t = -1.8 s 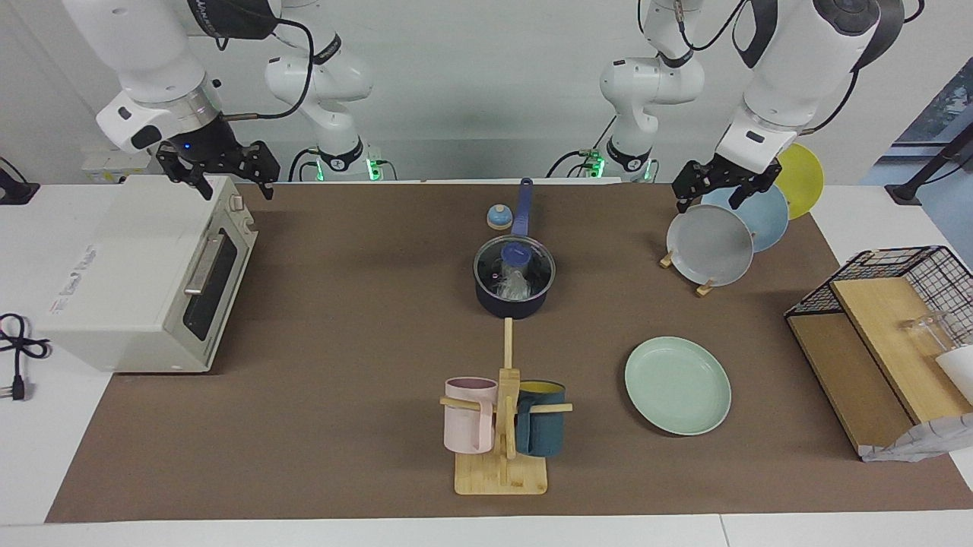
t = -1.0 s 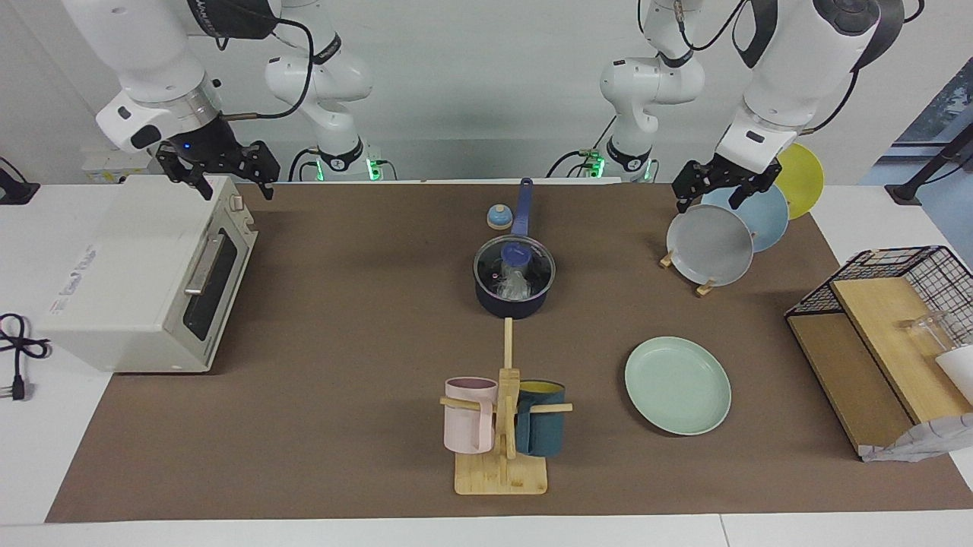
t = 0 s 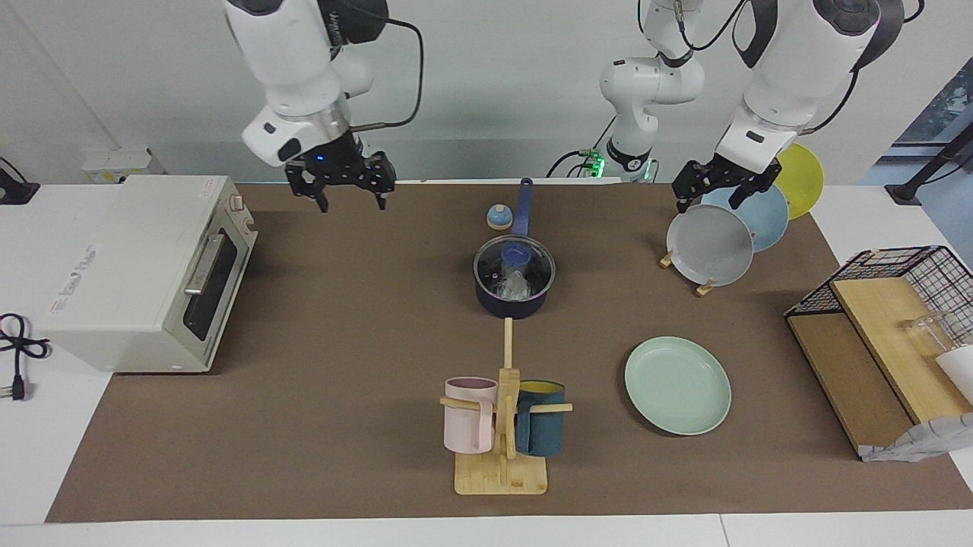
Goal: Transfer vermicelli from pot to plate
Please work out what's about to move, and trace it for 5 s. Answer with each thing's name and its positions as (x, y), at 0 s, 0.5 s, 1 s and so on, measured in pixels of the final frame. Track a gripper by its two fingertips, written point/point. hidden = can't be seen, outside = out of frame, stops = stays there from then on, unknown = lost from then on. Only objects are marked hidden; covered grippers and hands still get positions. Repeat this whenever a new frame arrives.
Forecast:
glass lid with blue knob: (514, 267) (514, 267) (514, 267) (514, 267) (514, 267) (514, 267) (514, 267) (478, 279) (365, 309) (339, 317) (325, 319)
robot's right gripper: (330, 209)/(383, 207) (462, 239)/(511, 240) (498, 249)/(543, 250) (498, 261)/(541, 262) (498, 259)/(537, 261) (498, 259)/(534, 261) (501, 261)/(530, 262) (480, 261)/(512, 262) (349, 300)/(384, 295) (307, 321)/(338, 315) (303, 313)/(333, 308)

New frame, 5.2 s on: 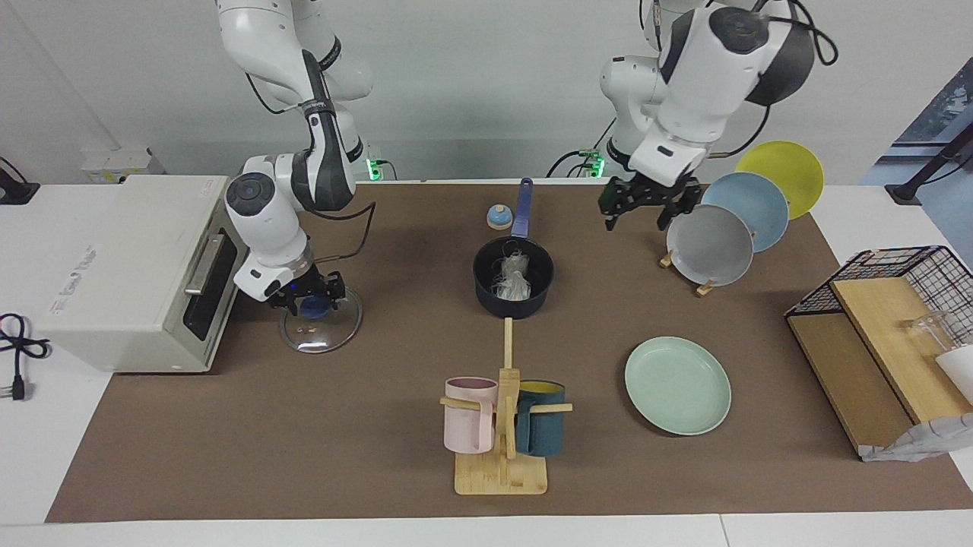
white vermicelli bundle: (514, 280) (514, 280) (514, 280) (514, 281) (515, 281) (522, 273) (583, 277) (659, 331) (684, 374) (681, 384) (678, 380)
robot's left gripper: (613, 228)/(661, 227) (497, 264)/(540, 268) (495, 273)/(536, 278) (492, 276)/(531, 281) (498, 281)/(524, 285) (512, 271)/(521, 272) (577, 254)/(588, 255) (680, 323)/(690, 324) (683, 366)/(692, 367) (679, 371)/(694, 372) (683, 331)/(730, 333)
robot's right gripper: (298, 312)/(334, 307) (259, 272)/(309, 266) (224, 213)/(279, 210) (215, 210)/(270, 208) (208, 209)/(262, 207) stops

